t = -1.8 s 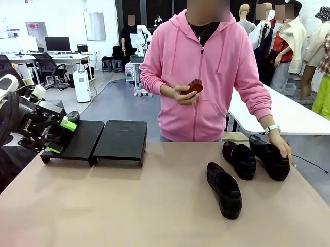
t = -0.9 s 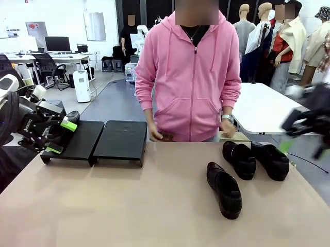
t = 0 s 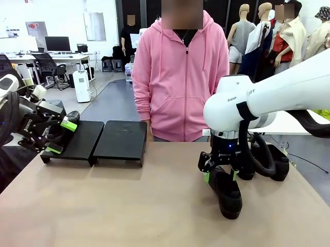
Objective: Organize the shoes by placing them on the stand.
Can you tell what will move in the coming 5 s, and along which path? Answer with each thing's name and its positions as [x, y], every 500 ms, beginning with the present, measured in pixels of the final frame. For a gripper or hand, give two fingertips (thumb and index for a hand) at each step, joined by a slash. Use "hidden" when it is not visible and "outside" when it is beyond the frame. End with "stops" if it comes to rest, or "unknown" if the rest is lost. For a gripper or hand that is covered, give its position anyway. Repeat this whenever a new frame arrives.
black leather shoe: [225, 190] [225, 190] [225, 190] [227, 189] [235, 184] [239, 193] [219, 194] [182, 197] [144, 201] stops
hand on the left: [152, 143]/[150, 148] [151, 143]/[148, 148] [153, 143]/[150, 148] [159, 143]/[156, 149] [168, 143]/[165, 148] [163, 142]/[160, 148] [158, 142]/[155, 147] [156, 141]/[153, 146] [154, 140]/[151, 146] stops
robot's right gripper: [231, 180]/[206, 180] [226, 193]/[202, 195] [221, 193]/[206, 193] [216, 191]/[213, 191] [224, 183]/[223, 183] [230, 188]/[228, 188] [205, 190]/[203, 190] [148, 190]/[147, 190] [137, 199]/[135, 199] [136, 199]/[128, 198] [183, 175]/[158, 171]

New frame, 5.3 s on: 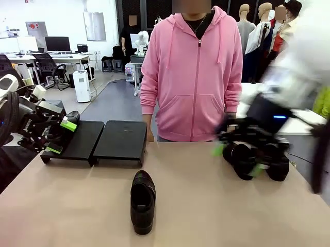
robot's left gripper: [74, 129]/[61, 149] [74, 129]/[61, 149] [74, 129]/[61, 149] [74, 129]/[61, 149] [74, 129]/[61, 149] [120, 168]/[91, 178] [135, 180]/[104, 187] [139, 201]/[111, 204] [141, 201]/[115, 203] [138, 199]/[124, 201] [133, 197]/[132, 197]
robot's right gripper: [243, 172]/[210, 156] [327, 189]/[300, 158] [326, 191]/[298, 161] stops

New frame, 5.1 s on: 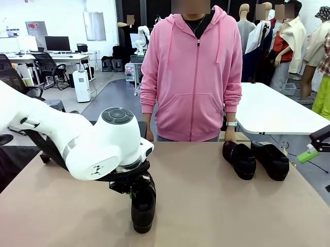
black leather shoe: [143, 201] [136, 167] [64, 131] [71, 135] [79, 121] [92, 119] [88, 125] [85, 130] [82, 133] stops
robot's left gripper: [134, 196]/[132, 196] [129, 166]/[127, 166] [55, 129]/[54, 129] [59, 133]/[58, 133] [68, 118]/[67, 118] [83, 117]/[82, 117] [79, 122]/[78, 122] [77, 126]/[74, 126] [80, 124]/[69, 125] [88, 110]/[66, 116] [60, 135]/[33, 148]

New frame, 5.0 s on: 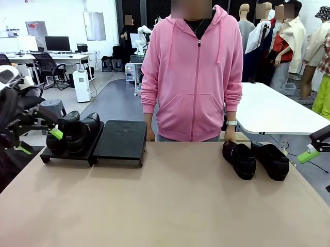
robot's left gripper: [60, 135]/[33, 148] [59, 131]/[36, 149] [61, 131]/[37, 148] [80, 136]/[60, 153] [76, 134]/[54, 151] stops
robot's right gripper: [328, 191]/[300, 161] [328, 191]/[300, 161] [328, 191]/[300, 161] [328, 191]/[300, 161] [328, 191]/[300, 161] [328, 191]/[300, 161] [292, 164]/[262, 152] [276, 145]/[252, 139] [275, 150]/[251, 145] [270, 156]/[249, 153] [266, 155]/[245, 152]

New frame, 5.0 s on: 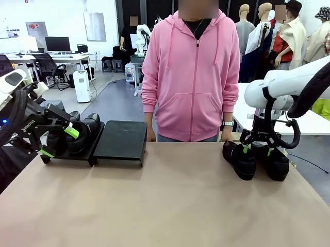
black leather shoe: [240, 160] [240, 160] [240, 160] [239, 160] [247, 149] [254, 162] [232, 167] [184, 182] [161, 197] [154, 204] [154, 204]
robot's right gripper: [266, 155]/[245, 152] [261, 159]/[242, 156] [255, 160]/[246, 159] [250, 159]/[250, 159] [259, 147]/[259, 147] [268, 160]/[267, 160] [255, 165]/[254, 165] [196, 185]/[195, 185] [164, 206]/[163, 206] [168, 210]/[159, 208] [196, 190]/[175, 185]

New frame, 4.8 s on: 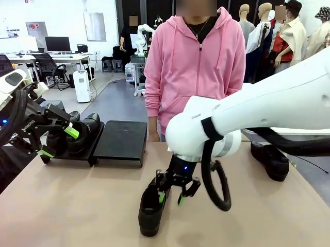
robot's left gripper: [76, 136]/[54, 152] [76, 136]/[54, 152] [76, 136]/[54, 152] [76, 136]/[54, 152] [76, 136]/[54, 152] [84, 138]/[61, 153] [166, 171]/[135, 173] [173, 173]/[143, 172] [183, 198]/[156, 192] [178, 206]/[152, 200] [170, 205]/[154, 200]
robot's right gripper: [176, 205]/[161, 202] [252, 171]/[226, 157] [329, 178]/[309, 155] stops

